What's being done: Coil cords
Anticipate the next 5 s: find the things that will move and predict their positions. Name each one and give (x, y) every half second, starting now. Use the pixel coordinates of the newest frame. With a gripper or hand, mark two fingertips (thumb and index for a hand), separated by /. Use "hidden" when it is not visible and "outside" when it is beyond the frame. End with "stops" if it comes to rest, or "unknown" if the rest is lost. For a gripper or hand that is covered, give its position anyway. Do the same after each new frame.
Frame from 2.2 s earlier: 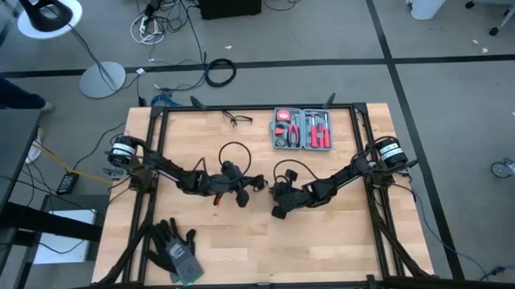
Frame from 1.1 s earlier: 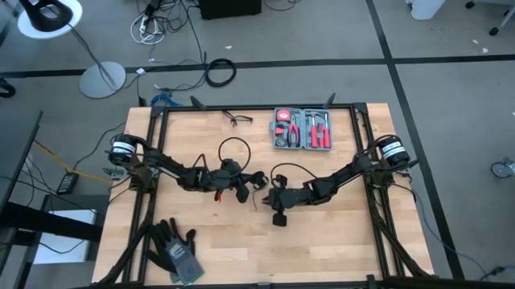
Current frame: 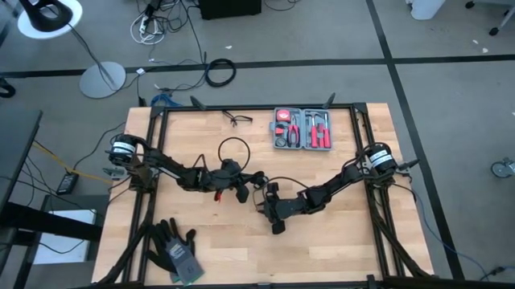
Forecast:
robot's right gripper: (258, 211)/(257, 205) (256, 212)/(255, 207) (255, 210)/(255, 209) (256, 199)/(256, 199) (264, 206)/(264, 204) (259, 209)/(258, 204) (256, 203)/(255, 199) (253, 196)/(253, 196) (258, 178)/(258, 178) (273, 176)/(273, 176) (274, 188)/(274, 188)

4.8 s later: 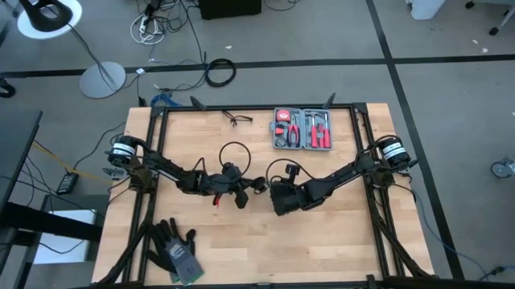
robot's left gripper: (254, 182)/(254, 182) (256, 183)/(256, 183) (255, 180)/(255, 180) (253, 180)/(253, 180) (252, 177)/(253, 178) (249, 174)/(252, 179) (246, 171)/(249, 176) (229, 170)/(230, 176) (227, 178)/(227, 184) stops
robot's right gripper: (276, 182)/(276, 182) (269, 193)/(269, 193) (263, 197)/(263, 197) (265, 198)/(266, 197) (266, 198)/(266, 197) (266, 198)/(266, 197) (278, 190)/(278, 189) (294, 184)/(295, 184) stops

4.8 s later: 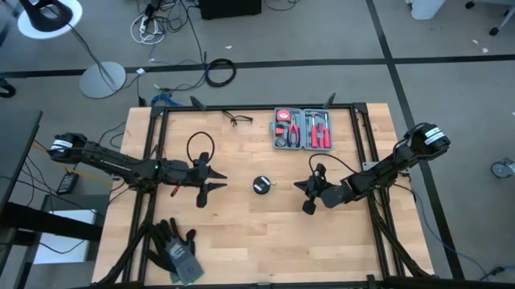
human hand: outside outside outside outside outside outside outside outside outside (12, 61)/(8, 68) (65, 70)/(61, 76)
robot's left gripper: (227, 178)/(227, 184) (228, 177)/(227, 183) (228, 177)/(228, 183) (228, 177)/(228, 183) (228, 177)/(228, 183) (228, 177)/(228, 183) (229, 173)/(229, 179) (229, 169)/(229, 175) (229, 163)/(229, 175) (228, 160)/(230, 178) (238, 158)/(242, 176)

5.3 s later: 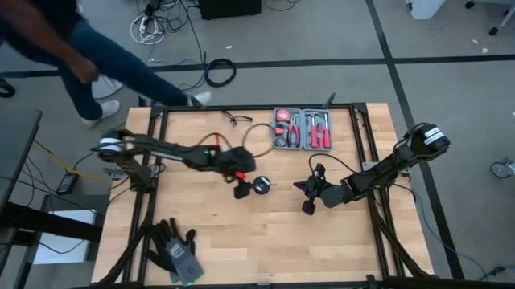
human hand: (97, 75)/(93, 81) (235, 37)/(231, 45) (291, 34)/(286, 41) outside outside outside outside outside outside outside outside
robot's left gripper: (254, 168)/(256, 185) (262, 169)/(264, 186) (264, 166)/(266, 184) (261, 162)/(264, 179) stops
robot's right gripper: (294, 184)/(294, 184) (293, 184)/(293, 184) (292, 184)/(292, 184) (291, 184)/(291, 184) (289, 180)/(289, 179) (288, 177)/(288, 177) (278, 186)/(278, 186) (276, 182)/(277, 181) (278, 179)/(278, 179) (286, 176)/(286, 174) (282, 184)/(284, 176)

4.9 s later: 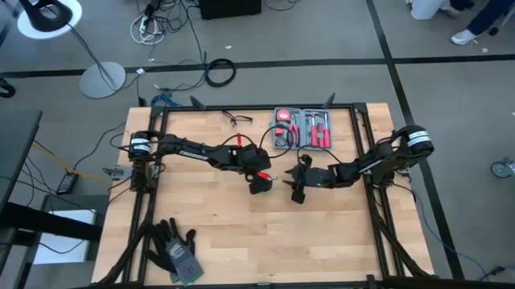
robot's right gripper: (283, 181)/(285, 173) (278, 187)/(280, 179) (276, 183)/(278, 176) (277, 180)/(277, 179) (277, 179)/(278, 177) (274, 182)/(276, 178) (274, 188)/(276, 184) (275, 187)/(275, 182) (277, 187)/(277, 182) (275, 190)/(275, 184) (273, 186)/(273, 186)

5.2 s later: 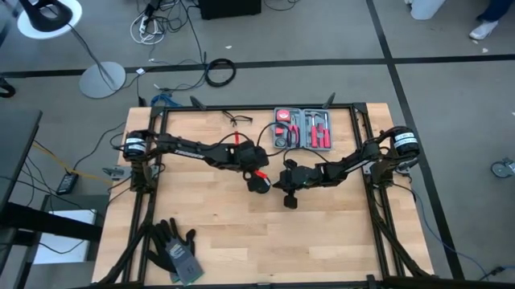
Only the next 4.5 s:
black wire spool: (262, 185) (262, 185) (262, 185) (259, 184) (257, 184) (257, 183) (255, 183) (254, 182) stops
robot's left gripper: (260, 158)/(265, 175) (259, 161)/(262, 179) (259, 164)/(262, 181) (255, 164)/(258, 181) (254, 164)/(258, 181) (254, 164)/(258, 181) (252, 165)/(256, 182) (249, 159)/(256, 175) (250, 159)/(257, 175) (246, 160)/(253, 176)
robot's right gripper: (273, 186)/(273, 186) (273, 186)/(273, 186) (273, 186)/(273, 186) (282, 183)/(282, 183) (284, 181)/(284, 180) (272, 191)/(272, 187) (269, 191)/(270, 186) (267, 188)/(268, 184) (261, 186)/(263, 181) (268, 184)/(269, 184)

